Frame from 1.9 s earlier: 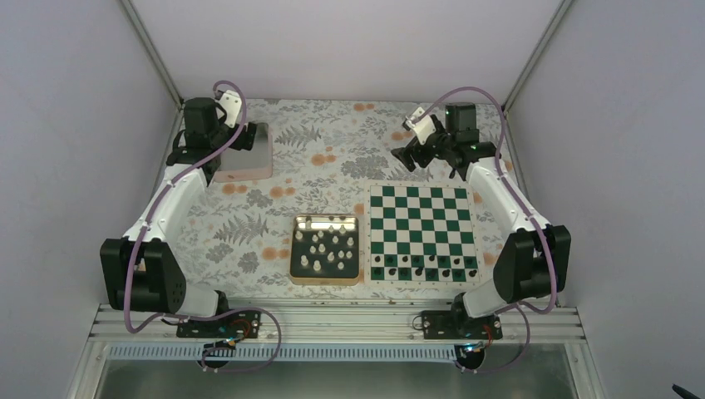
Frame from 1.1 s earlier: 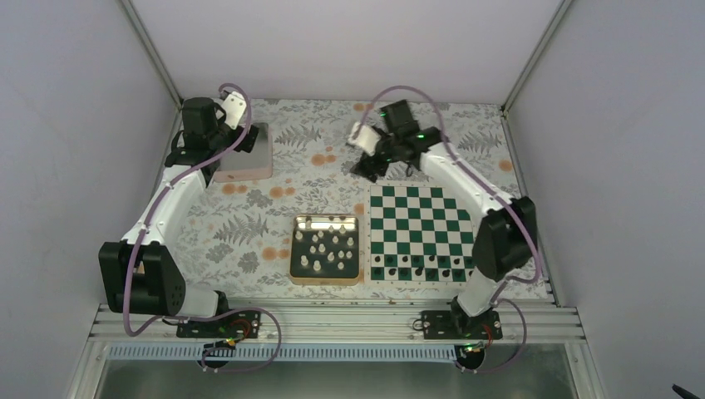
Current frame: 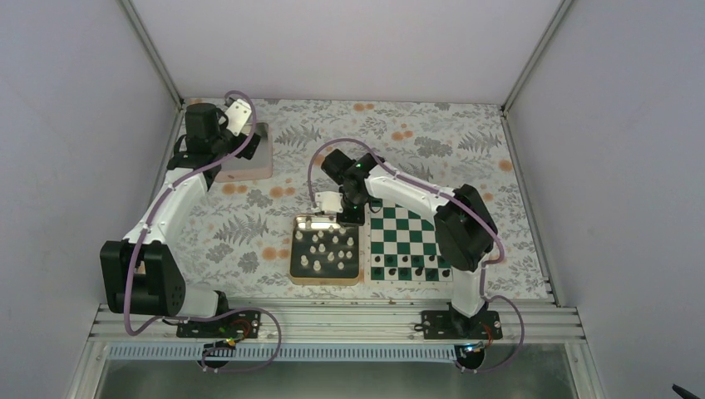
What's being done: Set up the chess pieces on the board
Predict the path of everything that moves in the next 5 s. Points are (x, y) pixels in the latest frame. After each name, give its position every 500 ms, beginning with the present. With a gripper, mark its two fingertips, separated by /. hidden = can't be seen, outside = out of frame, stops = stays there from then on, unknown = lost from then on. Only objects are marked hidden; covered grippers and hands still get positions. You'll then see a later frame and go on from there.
robot's right gripper: (344, 227)/(344, 218) (340, 230)/(340, 221) (342, 232)/(342, 223) (342, 229)/(342, 227) (338, 219)/(338, 217) (386, 164)/(386, 162) (416, 174)/(417, 172) (414, 179)/(415, 178) (403, 184)/(404, 182) stops

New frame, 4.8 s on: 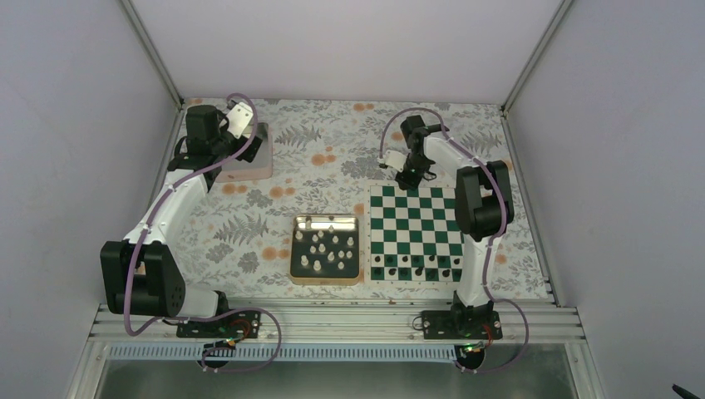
robot's right gripper: (402, 188)/(403, 186) (401, 190)/(404, 185) (397, 184)/(402, 174) (331, 214)/(331, 203) (318, 229)/(316, 219) (308, 233)/(305, 224) (313, 232)/(309, 223) (311, 230)/(306, 221) (309, 229)/(304, 220) (312, 238)/(308, 230) (315, 240)/(311, 232)

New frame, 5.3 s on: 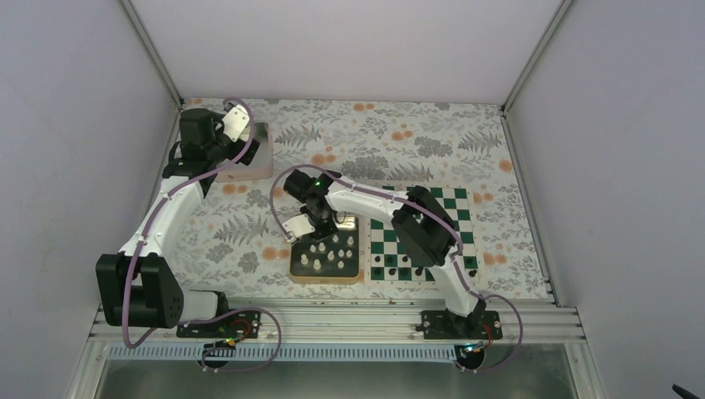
robot's right gripper: (317, 239)/(314, 232) (315, 235)/(313, 233) (315, 229)/(314, 227) (351, 175)/(351, 174) (373, 194)/(373, 193) (377, 200)/(377, 198) (378, 202)/(378, 196) (354, 203)/(353, 195) (327, 228)/(325, 220) (323, 234)/(321, 227) (321, 235)/(319, 228)

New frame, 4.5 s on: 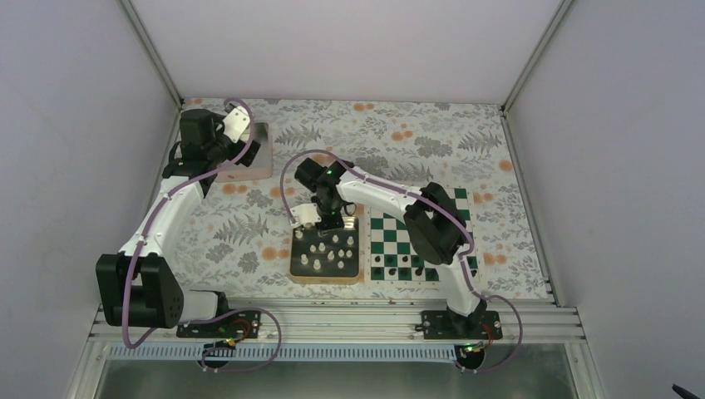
white chess pawn: (321, 234) (321, 232) (322, 231) (323, 229) hidden (389, 199) (389, 200) (389, 201) (389, 201) (389, 201) hidden
robot's right gripper: (323, 234)/(320, 227) (321, 235)/(319, 228) (321, 233)/(320, 232) (326, 218)/(326, 216) (386, 182)/(386, 180) (387, 195)/(387, 194) (389, 198)/(389, 196) (389, 201)/(390, 199) (386, 194)/(387, 188) (336, 217)/(335, 210) (338, 238)/(337, 231)

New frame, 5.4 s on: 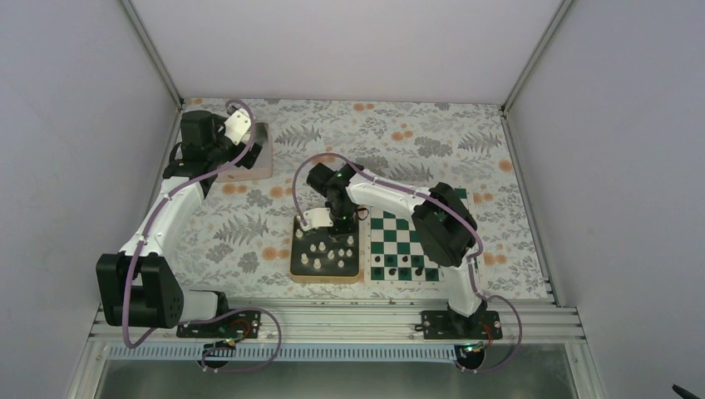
white chess pawn: (335, 239) (336, 235) (338, 231) hidden hidden (401, 201) (401, 201) (401, 201) hidden hidden hidden
robot's right gripper: (336, 240)/(335, 233) (336, 242)/(335, 236) (335, 238)/(334, 237) (379, 184)/(379, 182) (400, 201)/(401, 199) (402, 203)/(403, 201) (402, 202)/(404, 198) (399, 184)/(403, 177) (344, 223)/(344, 212) (333, 233)/(332, 222) (332, 231)/(331, 220)

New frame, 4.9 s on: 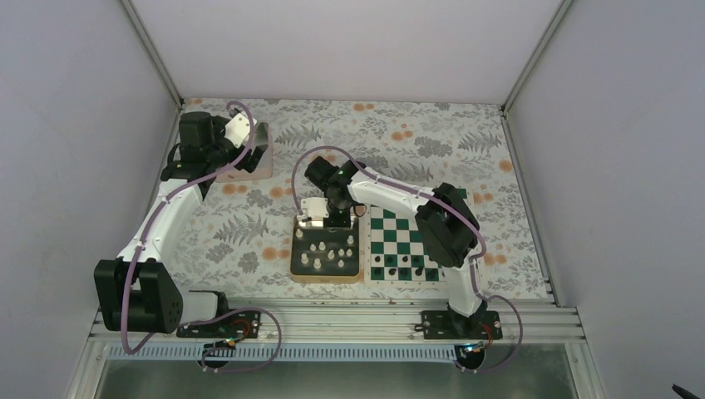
white chess pawn: (332, 229) (332, 229) hidden hidden hidden hidden hidden (413, 201) (413, 201) (413, 201) hidden
robot's right gripper: (331, 231)/(331, 219) (332, 231)/(331, 220) (331, 233)/(330, 222) (332, 231)/(332, 226) (335, 227)/(335, 225) (396, 166)/(397, 164) (417, 194)/(418, 192) (413, 200)/(414, 198) (412, 202)/(413, 200) (414, 188)/(418, 181) (344, 210)/(345, 199)

